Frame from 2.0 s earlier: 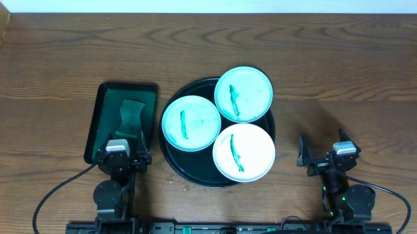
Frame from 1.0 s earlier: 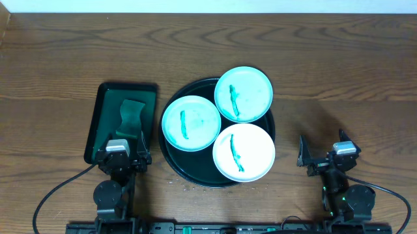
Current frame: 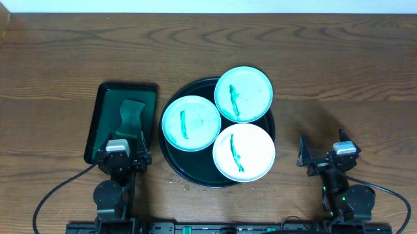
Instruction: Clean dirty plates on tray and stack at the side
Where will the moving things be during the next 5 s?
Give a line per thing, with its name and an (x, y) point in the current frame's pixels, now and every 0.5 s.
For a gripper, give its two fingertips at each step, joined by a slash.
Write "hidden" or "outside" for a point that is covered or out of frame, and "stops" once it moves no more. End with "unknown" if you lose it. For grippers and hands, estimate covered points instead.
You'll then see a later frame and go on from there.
mint green plate: (244, 94) (244, 94) (244, 94) (244, 94) (244, 94) (244, 94) (243, 94) (241, 92) (238, 91) stops
robot's left gripper: (112, 134)/(140, 132) (112, 134)/(140, 132) (108, 131)/(137, 128) (95, 105)/(127, 101) (117, 105)/(145, 99) (119, 119)/(141, 110) (100, 124)/(123, 113) (102, 125)/(124, 114) (122, 119)/(134, 115) (132, 120)/(133, 120) (128, 113)/(129, 113)
robot's right gripper: (302, 134)/(338, 130) (302, 134)/(338, 130) (302, 132)/(338, 127) (304, 86)/(339, 75) (258, 76)/(286, 64) (218, 98)/(234, 97) (215, 124)/(224, 122) (218, 121)/(219, 121) (216, 120)/(216, 120) stops

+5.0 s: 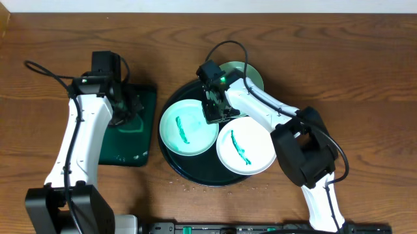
green sponge: (131, 121) (172, 127) (183, 133) (178, 133) (175, 131) (189, 132) (172, 129) (157, 117) (119, 111) (118, 109) (118, 107)
mint green plate: (189, 127) (189, 127) (189, 128) (189, 129) (189, 129) (189, 129) (189, 129) (188, 129) (191, 119) (196, 103) (212, 100)
robot's left gripper: (128, 113)/(129, 113) (170, 120)/(171, 120) (183, 129)/(185, 129) (176, 130)/(177, 130) (172, 127)/(173, 126) (188, 124)/(189, 123) (195, 127)/(197, 126) (160, 116)/(162, 116) (113, 103)/(115, 102) (113, 99)/(114, 98) (113, 99)/(114, 98)
robot's right gripper: (216, 119)/(216, 119) (215, 119)/(215, 119) (215, 119)/(215, 119) (215, 122)/(215, 122) (215, 122)/(215, 122) (215, 122)/(215, 122) (215, 122)/(215, 122) (215, 122)/(215, 122) (216, 104)/(216, 104) (217, 91)/(217, 91) (216, 97)/(216, 97)

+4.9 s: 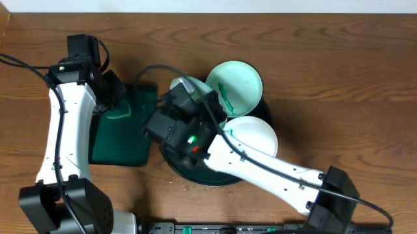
green sponge: (118, 107) (118, 107) (119, 107) (119, 107) (120, 106) (122, 105) (124, 105) (124, 106) (130, 105) (135, 108) (141, 112)
mint green plate: (199, 104) (265, 86) (308, 91) (301, 104) stops
white plate: (247, 145) (247, 145) (247, 145) (247, 145) (246, 145) (239, 148) (209, 125) (188, 146) (189, 146) (190, 144) (192, 141)
robot's left gripper: (113, 99)/(114, 98) (113, 98)/(114, 97) (113, 99)/(114, 98) (113, 99)/(114, 98) (113, 97)/(114, 96) (113, 97)/(115, 96) (117, 96)/(119, 95) (118, 98)/(119, 97) (126, 96)/(127, 95) (133, 97)/(134, 96) (134, 99)/(136, 98)
robot's right gripper: (215, 94)/(215, 94) (276, 64)/(276, 64) (336, 105)/(336, 105) (324, 116)/(332, 121) (278, 117)/(286, 117) (266, 135)/(271, 133) (236, 117)/(236, 117) (217, 140)/(217, 140) (210, 134)/(222, 132) (215, 139)/(215, 139) (222, 133)/(222, 133)

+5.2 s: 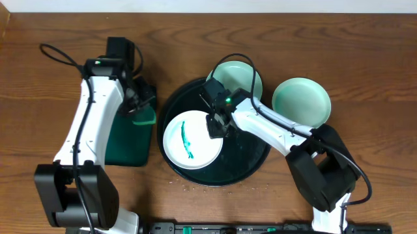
green sponge: (143, 114) (179, 136) (186, 140) (189, 141) (192, 143) (192, 139) (180, 126) (164, 110) (142, 99) (124, 101) (123, 100)
white plate: (193, 140) (195, 137) (195, 137) (194, 137) (194, 138) (195, 138) (194, 137) (194, 136) (194, 135) (195, 130) (199, 116)
robot's left gripper: (140, 105)/(142, 104) (182, 136)/(183, 135) (198, 132)/(199, 132) (181, 140)/(182, 139) (178, 132)/(179, 131) (189, 136)/(190, 136) (173, 132)/(174, 132) (186, 124)/(187, 123) (132, 87)/(133, 86) (119, 93)/(120, 92) (119, 92)/(120, 92)
robot's right gripper: (221, 131)/(221, 131) (222, 130)/(222, 130) (223, 130)/(223, 130) (222, 131)/(222, 131) (221, 131)/(221, 131) (222, 130)/(222, 130) (221, 130)/(221, 130) (221, 130)/(221, 130) (221, 129)/(221, 129) (220, 130)/(220, 130) (226, 96)/(226, 96)

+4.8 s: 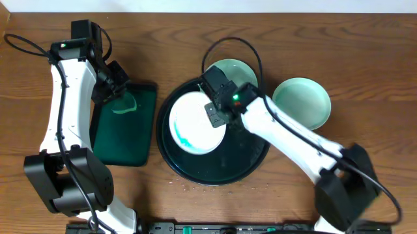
green sponge: (124, 101) (123, 99) (123, 98) (123, 98) (123, 99) (123, 101) (123, 101) (124, 102) (147, 103) (165, 112) (187, 131)
white plate: (197, 123) (203, 105) (200, 108) (295, 62) (301, 104) stops
mint green plate: (229, 87) (229, 87) (229, 87) (229, 87) (229, 87) (229, 87) (223, 88) (210, 111) (205, 123) (204, 126) (203, 128)
robot's left gripper: (119, 94)/(120, 93) (119, 90)/(120, 89) (119, 90)/(120, 89) (119, 90)/(120, 89) (119, 90)/(120, 89) (119, 93)/(120, 93) (119, 94)/(120, 93) (119, 94)/(120, 93) (144, 94)/(145, 93) (160, 106)/(162, 106) (187, 124)/(188, 124)
robot's right gripper: (222, 113)/(222, 113) (218, 95)/(218, 95) (210, 105)/(210, 105) (334, 70)/(334, 70) (322, 100)/(333, 105) (255, 60)/(269, 56) (249, 77)/(249, 77) (234, 99)/(234, 99) (232, 123)/(237, 122) (232, 125)/(232, 125) (231, 126)/(231, 126)

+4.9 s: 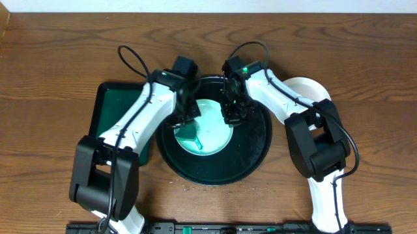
green sponge: (186, 129) (192, 138) (191, 134) (188, 133) (187, 132) (190, 131) (196, 133) (192, 132) (191, 131) (158, 114) (127, 102)
mint green plate: (203, 127) (204, 129) (204, 128) (202, 127) (201, 127) (201, 127) (201, 127) (202, 127) (202, 127) (202, 127) (206, 119)
robot's left gripper: (185, 122)/(186, 122) (193, 131)/(194, 130) (191, 125)/(192, 124) (199, 129)/(200, 128) (196, 132)/(197, 131) (192, 128)/(193, 128) (187, 127)/(189, 126) (192, 122)/(193, 121) (195, 128)/(197, 127) (184, 114)/(185, 113) (119, 95)/(120, 94)
robot's right gripper: (231, 126)/(231, 126) (231, 126)/(231, 126) (231, 125)/(231, 125) (227, 119)/(227, 119) (226, 119)/(226, 119) (226, 119)/(226, 119) (226, 119)/(226, 119) (227, 119)/(227, 119) (226, 119)/(226, 119) (227, 118)/(227, 118) (229, 114)/(229, 114)

